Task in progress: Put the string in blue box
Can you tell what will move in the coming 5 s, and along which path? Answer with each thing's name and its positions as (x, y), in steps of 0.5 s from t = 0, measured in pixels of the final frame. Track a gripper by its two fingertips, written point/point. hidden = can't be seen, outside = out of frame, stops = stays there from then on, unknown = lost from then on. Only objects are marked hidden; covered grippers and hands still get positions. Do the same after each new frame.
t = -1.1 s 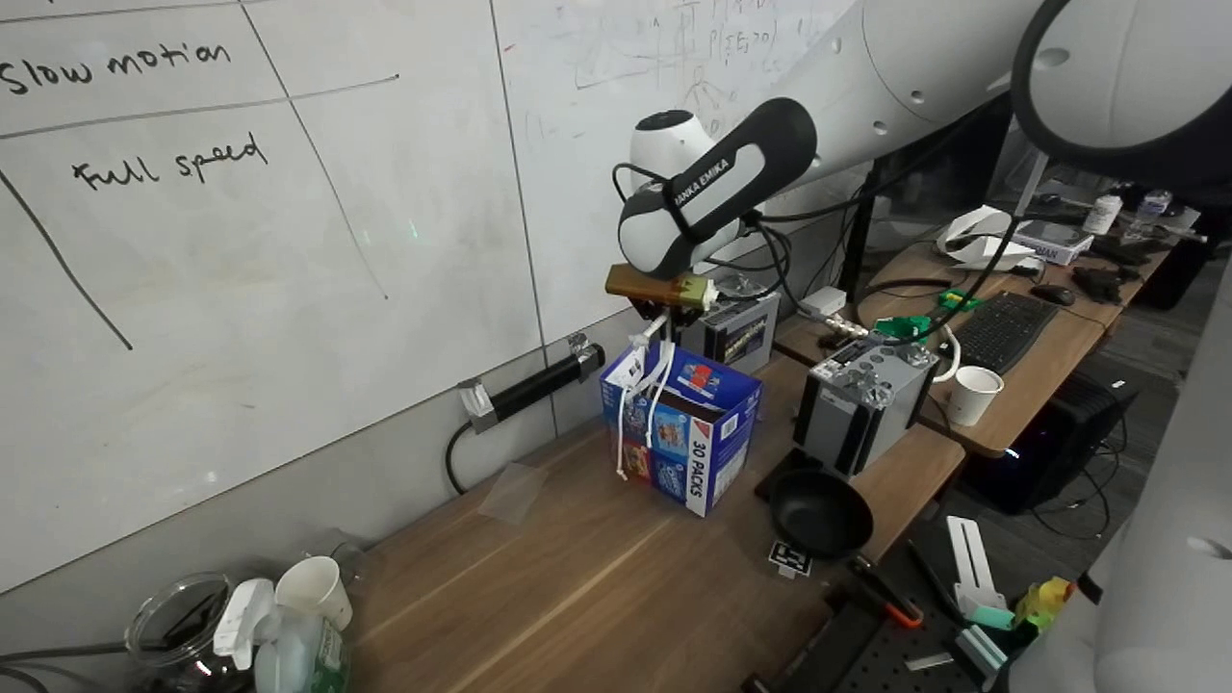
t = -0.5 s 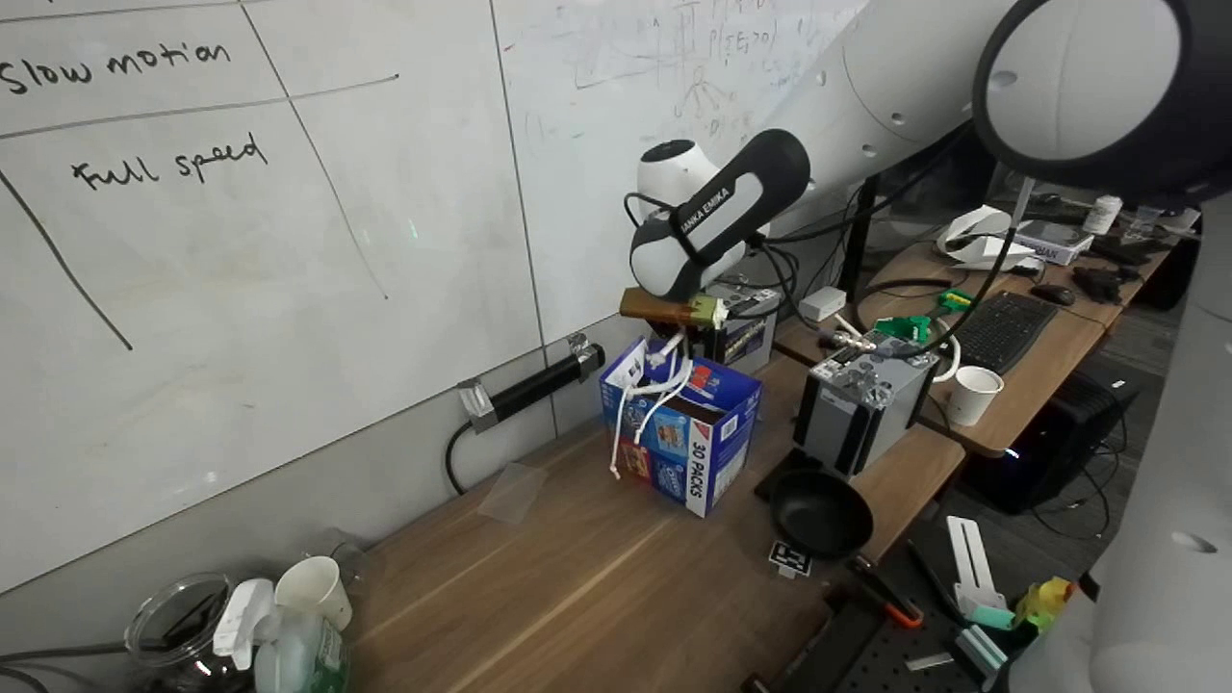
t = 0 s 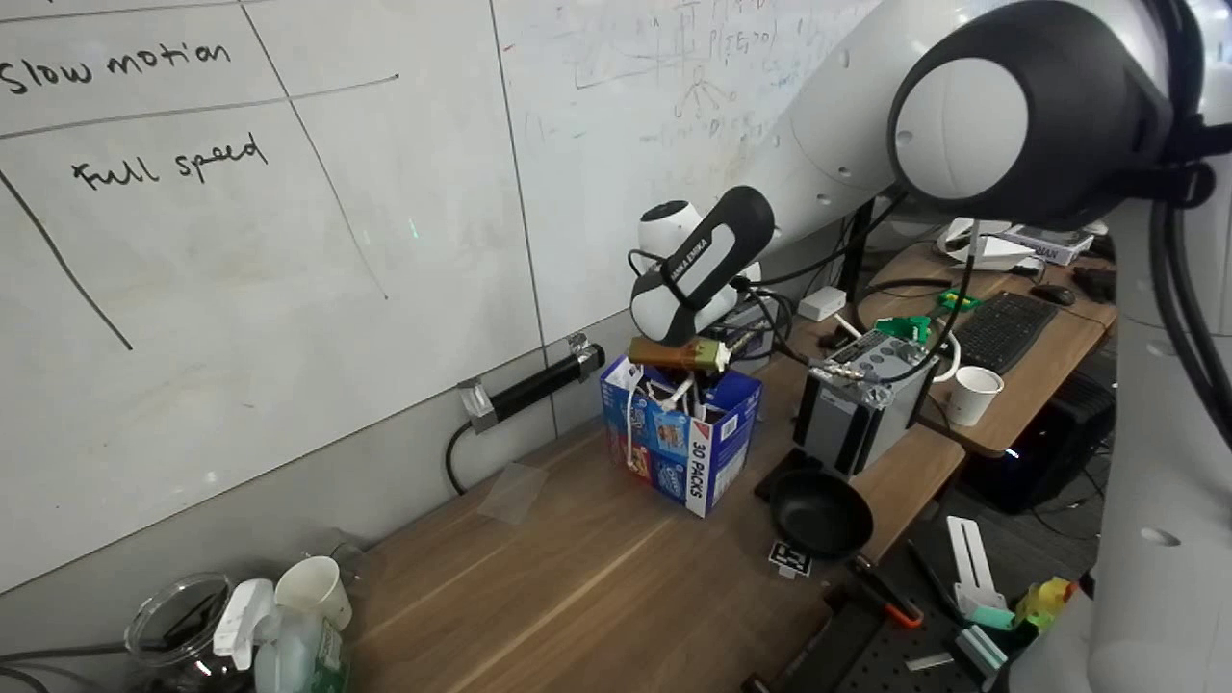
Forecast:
white string: (651, 404) (652, 406) (653, 406) (644, 405) (625, 409) (623, 413) stops
gripper: (703, 399)/(696, 399) (702, 419)/(694, 418) (705, 416)/(683, 415) (711, 400)/(664, 397) (682, 378)/(632, 375) (639, 394)/(587, 392) (630, 422)/(582, 419) (632, 424)/(588, 422) (626, 428)/(583, 426) (640, 418)/(598, 416) (641, 418)/(599, 416)

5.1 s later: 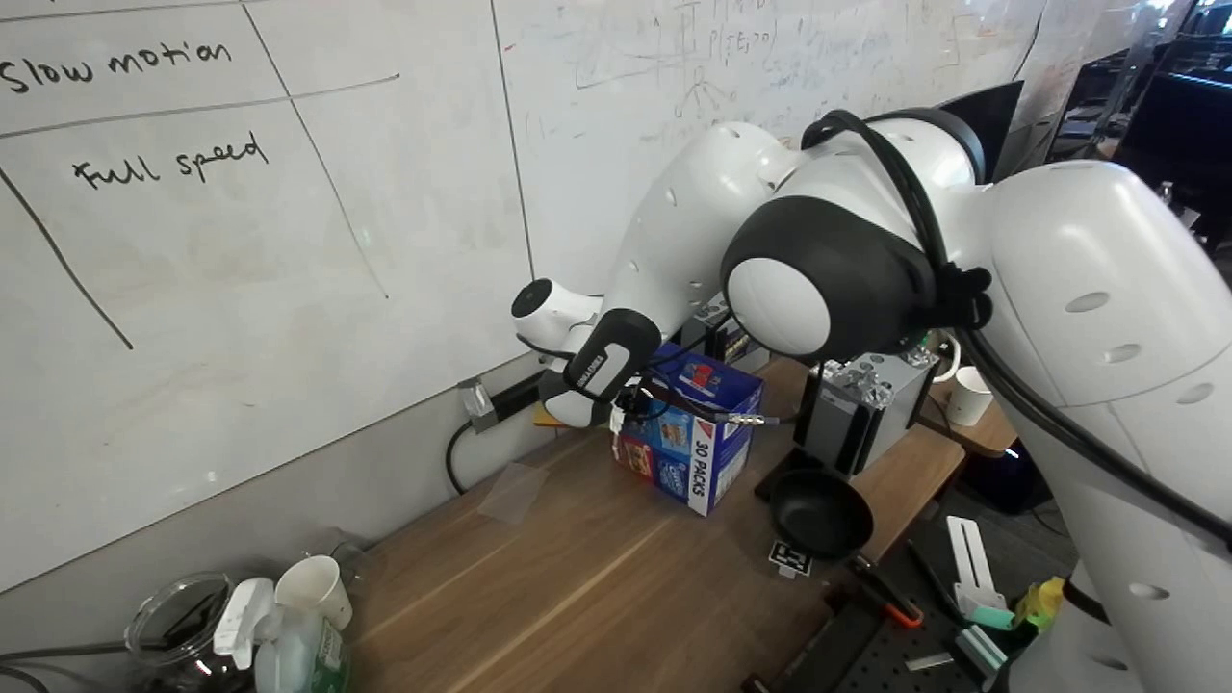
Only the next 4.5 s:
white string: (620, 420) (620, 420) (624, 418) (625, 412) (628, 402) (643, 375) (664, 370) (689, 383) hidden hidden
gripper: (641, 418)/(599, 416) (642, 418)/(601, 417) (634, 421)/(617, 421) (628, 421)/(626, 421) (625, 400)/(622, 400) (638, 338)/(634, 338) (663, 339)/(660, 339) (690, 358)/(679, 358) (714, 371)/(674, 376) (753, 374)/(699, 392)

